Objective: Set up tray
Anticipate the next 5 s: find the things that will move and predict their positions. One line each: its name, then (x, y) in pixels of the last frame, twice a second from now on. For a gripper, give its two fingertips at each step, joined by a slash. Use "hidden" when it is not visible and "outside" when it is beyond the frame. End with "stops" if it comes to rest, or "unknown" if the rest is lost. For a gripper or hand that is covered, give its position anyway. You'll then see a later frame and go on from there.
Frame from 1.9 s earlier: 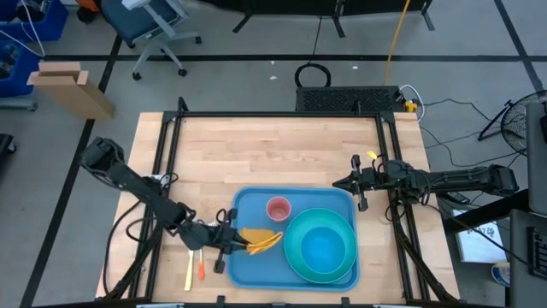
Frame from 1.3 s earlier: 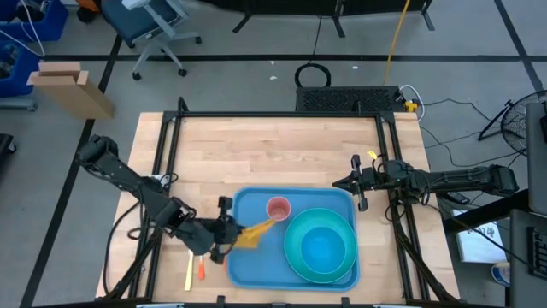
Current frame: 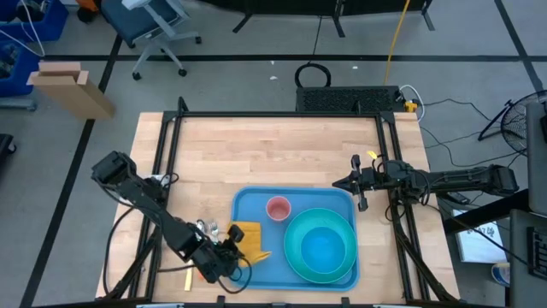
yellow napkin: (247, 244) (246, 251) (244, 258) (244, 258) (244, 258) (244, 257) (244, 257) (243, 256) (244, 252) (249, 239) (250, 233)
robot's left gripper: (245, 257)/(244, 259) (240, 259)/(235, 267) (234, 219)/(238, 235) (220, 219)/(230, 234) (223, 225)/(238, 234) (224, 228)/(241, 238) (228, 230)/(239, 238) (233, 235)/(233, 236) (241, 232)/(241, 232) (247, 214)/(247, 214) (245, 212)/(249, 216)

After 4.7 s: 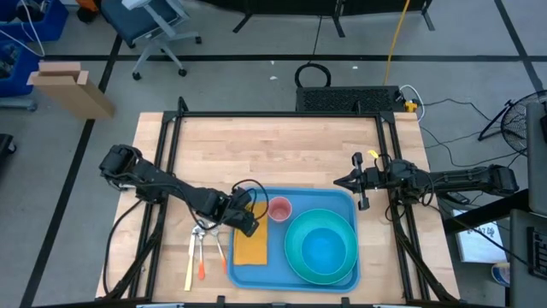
robot's left gripper: (247, 214)/(248, 215) (243, 211)/(251, 218) (238, 209)/(247, 221) (261, 237)/(261, 240) (256, 213)/(256, 213) (254, 208)/(254, 208) (258, 213)/(258, 213) (254, 205)/(254, 205) (236, 201)/(236, 202) (237, 202)/(237, 202) (241, 204)/(241, 204)

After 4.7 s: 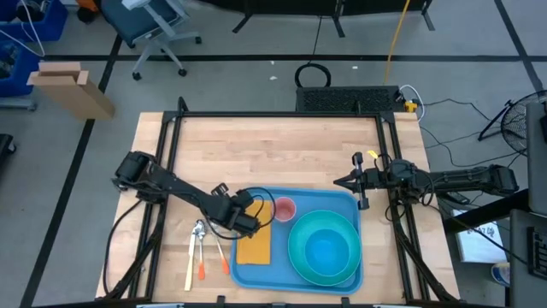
robot's left gripper: (239, 204)/(239, 204) (244, 206)/(244, 206) (243, 203)/(243, 203) (222, 239)/(222, 239) (226, 253)/(227, 253) (231, 236)/(232, 237) (239, 226)/(239, 227) (243, 213)/(244, 213) (244, 211)/(244, 212) (261, 215)/(261, 215) (268, 217)/(268, 217)
robot's right gripper: (334, 181)/(334, 181) (334, 181)/(334, 181) (334, 182)/(334, 182) (334, 182)/(334, 182) (334, 182)/(334, 182) (340, 192)/(340, 192) (338, 200)/(338, 200) (340, 194)/(340, 194) (346, 194)/(346, 194) (362, 200)/(362, 200) (360, 207)/(360, 207)

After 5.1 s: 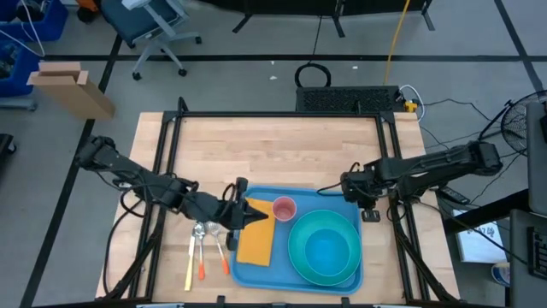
robot's left gripper: (269, 215)/(269, 215) (271, 211)/(271, 211) (270, 211)/(270, 211) (268, 215)/(268, 215) (257, 196)/(257, 196) (248, 218)/(248, 218) (237, 250)/(237, 250) (222, 251)/(224, 252) (213, 241)/(227, 242) (209, 242)/(224, 242) (217, 240)/(221, 240)
robot's right gripper: (360, 208)/(360, 208) (352, 209)/(352, 209) (352, 200)/(352, 200) (348, 195)/(348, 195) (361, 189)/(361, 189) (353, 196)/(353, 196) (350, 198)/(350, 198) (351, 196)/(351, 196) (366, 205)/(366, 205) stops

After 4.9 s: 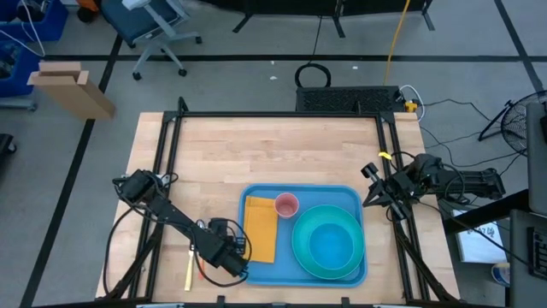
fork with orange handle: hidden (220, 246) (240, 236) (263, 223) (265, 226) (269, 228) (271, 230) stops
robot's left gripper: (215, 240)/(222, 240) (219, 238)/(221, 239) (225, 228)/(225, 228) (263, 217)/(263, 217) (264, 220)/(265, 221) (269, 223)/(270, 223) (269, 228)/(270, 228) (270, 226)/(272, 226) (267, 229)/(269, 230) (267, 230)/(275, 232) (262, 231)/(272, 235)

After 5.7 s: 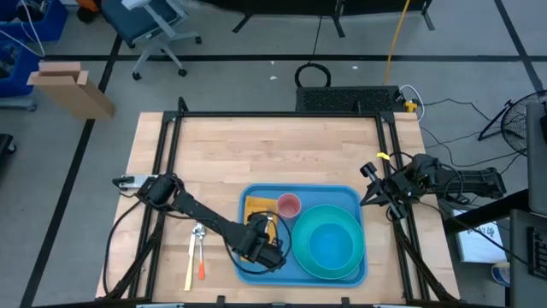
robot's left gripper: (259, 235)/(259, 235) (260, 244)/(260, 244) (260, 247)/(261, 247) (261, 244)/(261, 244) (259, 247)/(259, 247) (261, 244)/(261, 244) (236, 242)/(236, 242) (208, 256)/(209, 256) (239, 233)/(239, 233) (224, 219)/(224, 219) (204, 257)/(204, 258)

